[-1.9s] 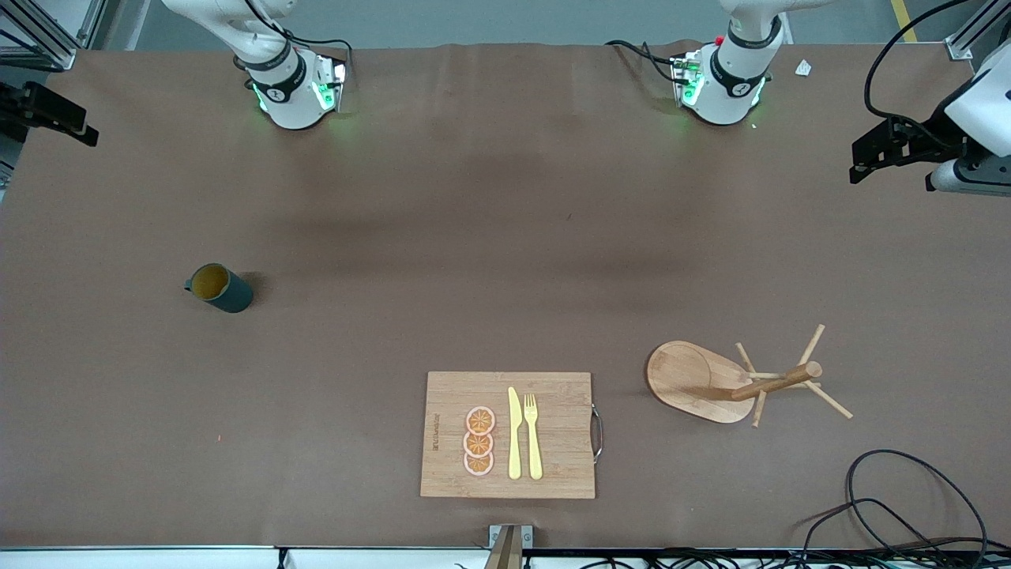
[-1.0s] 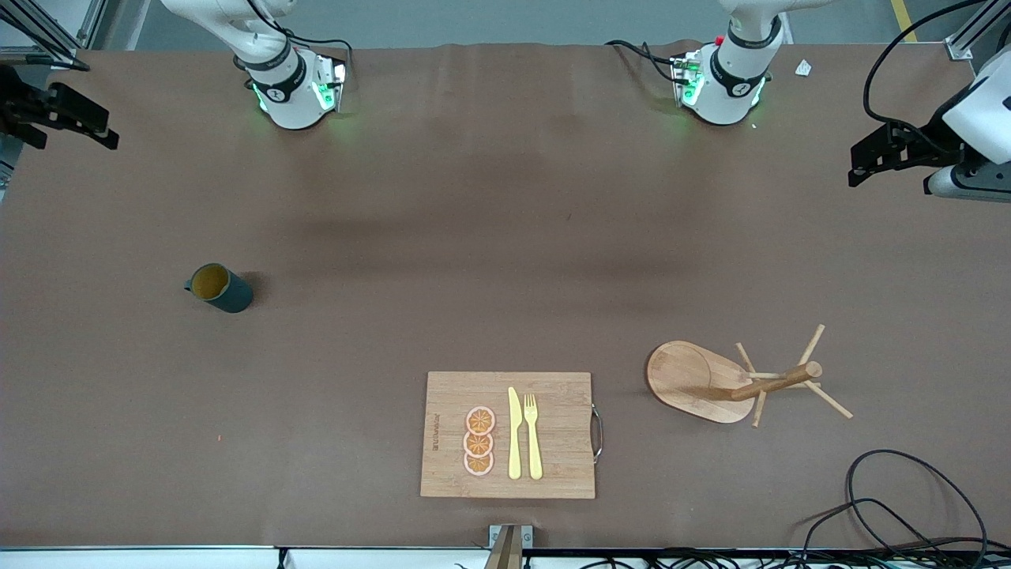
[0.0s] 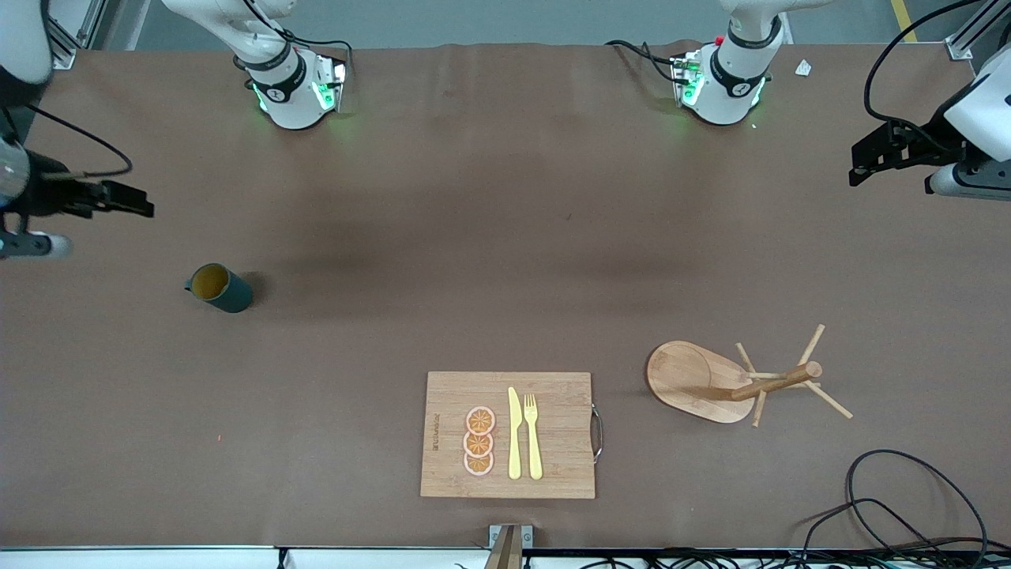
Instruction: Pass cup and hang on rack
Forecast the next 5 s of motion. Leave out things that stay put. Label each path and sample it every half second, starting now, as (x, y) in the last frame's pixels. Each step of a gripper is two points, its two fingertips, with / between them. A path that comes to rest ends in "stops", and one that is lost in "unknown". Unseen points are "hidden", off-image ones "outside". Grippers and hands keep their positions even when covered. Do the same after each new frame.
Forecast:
dark teal mug: (220, 288) (220, 288) (220, 288) (220, 288) (242, 275) (331, 248) (402, 241) (457, 244) (509, 247) stops
robot's left gripper: (853, 181)/(923, 188) (865, 184)/(938, 188) (865, 184)/(938, 188) (853, 186)/(926, 192) (853, 186)/(925, 192) (836, 191)/(907, 199) (814, 206)/(881, 216) (750, 246)/(813, 248) (672, 265)/(728, 253) (608, 277)/(657, 256) (589, 285)/(632, 258)
robot's right gripper: (93, 212)/(150, 211) (128, 258)/(174, 241) (161, 297)/(199, 274) (186, 305)/(208, 291) (216, 288)/(217, 287) (301, 258)/(302, 257) (417, 233)/(419, 232) (475, 242)/(476, 242) (493, 246)/(495, 246) stops

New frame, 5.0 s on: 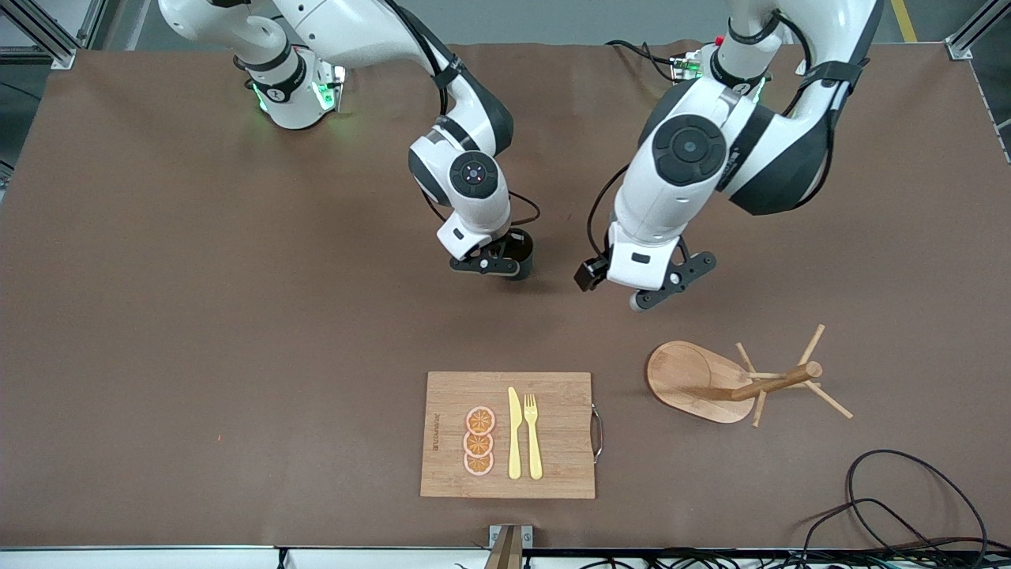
robot's left gripper: (591, 285)/(634, 258) (561, 289)/(599, 258) (550, 289)/(584, 255) (541, 286)/(573, 251) (536, 286)/(567, 251) (534, 288)/(564, 251) (502, 284)/(528, 247) (474, 265)/(498, 232) (467, 253)/(488, 224) (481, 250)/(496, 227) (487, 246)/(499, 228)
robot's right gripper: (494, 250)/(498, 251) (493, 251)/(497, 251) (484, 251)/(504, 253) (475, 251)/(516, 256) (462, 255)/(505, 261) (415, 255)/(461, 257) (349, 246)/(398, 245) (275, 230)/(327, 231) (187, 229)/(242, 228) (127, 222)/(185, 222) (50, 210)/(113, 210)

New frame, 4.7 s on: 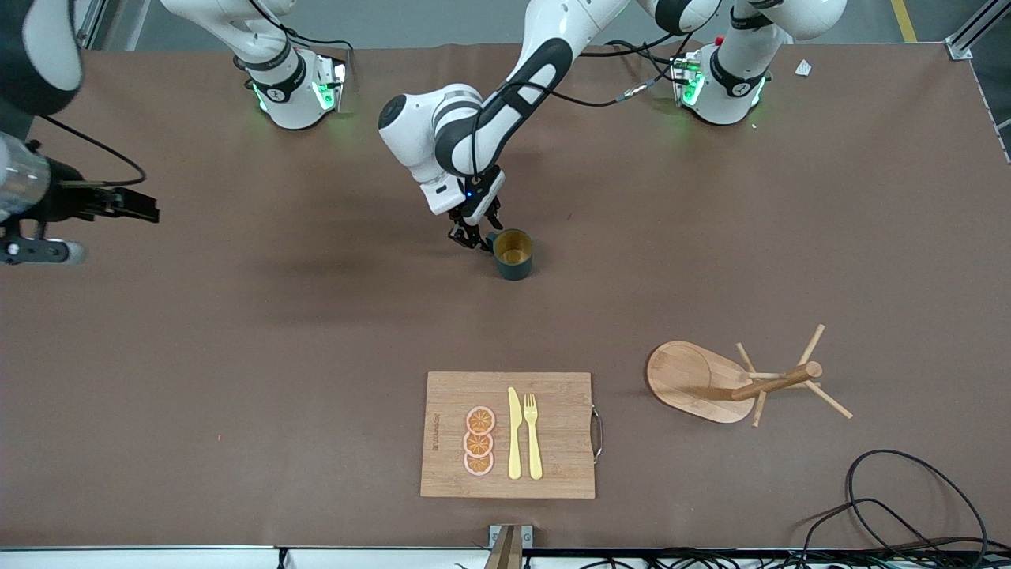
dark teal mug: (510, 254) (510, 254) (510, 254) (510, 254) (510, 254) (509, 260) (554, 296) (607, 325) (647, 339) (682, 352) (699, 363)
robot's left gripper: (486, 248)/(498, 228) (489, 245)/(498, 230) (490, 248)/(499, 236) (490, 248)/(497, 237) (489, 246)/(493, 239) (484, 249)/(490, 242) (518, 277)/(525, 269) (595, 317)/(601, 307) (654, 340)/(658, 329) (691, 342)/(693, 329) (707, 355)/(708, 342)
robot's right gripper: (96, 215)/(156, 216) (44, 211)/(109, 211) (58, 213)/(123, 211) (75, 202)/(137, 201) (58, 191)/(121, 191) (53, 163)/(118, 163) (41, 161)/(107, 162) (29, 147)/(96, 146) (22, 140)/(91, 139) stops

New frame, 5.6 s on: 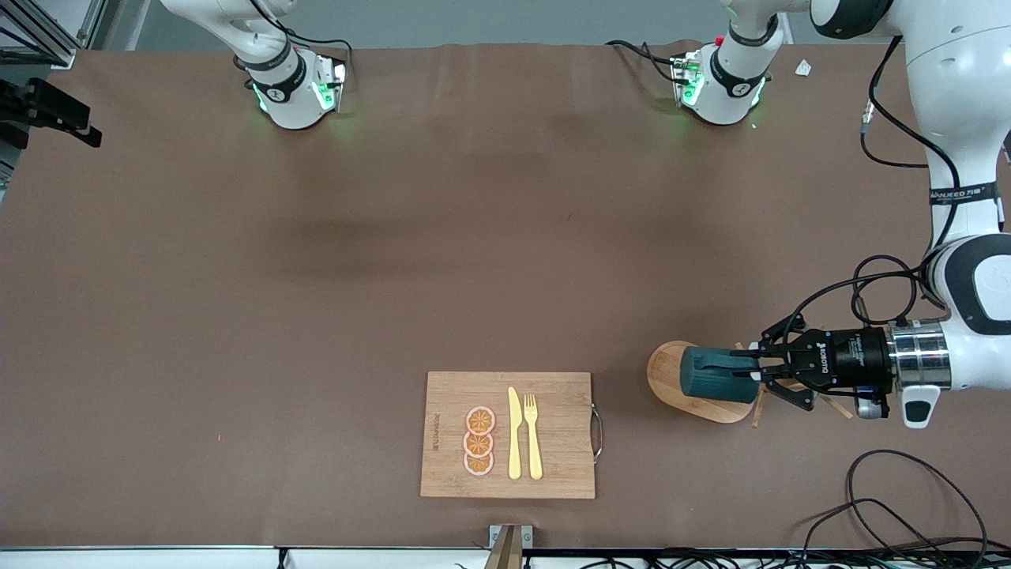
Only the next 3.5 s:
dark teal mug: (719, 375) (740, 378) (758, 381) (750, 381) stops
robot's left gripper: (733, 372)/(732, 358) (760, 377)/(759, 364) (778, 380)/(776, 367) (778, 391)/(773, 357) (780, 386)/(773, 327) (705, 310)/(726, 267) (729, 271)/(779, 247) (854, 223)/(917, 214)

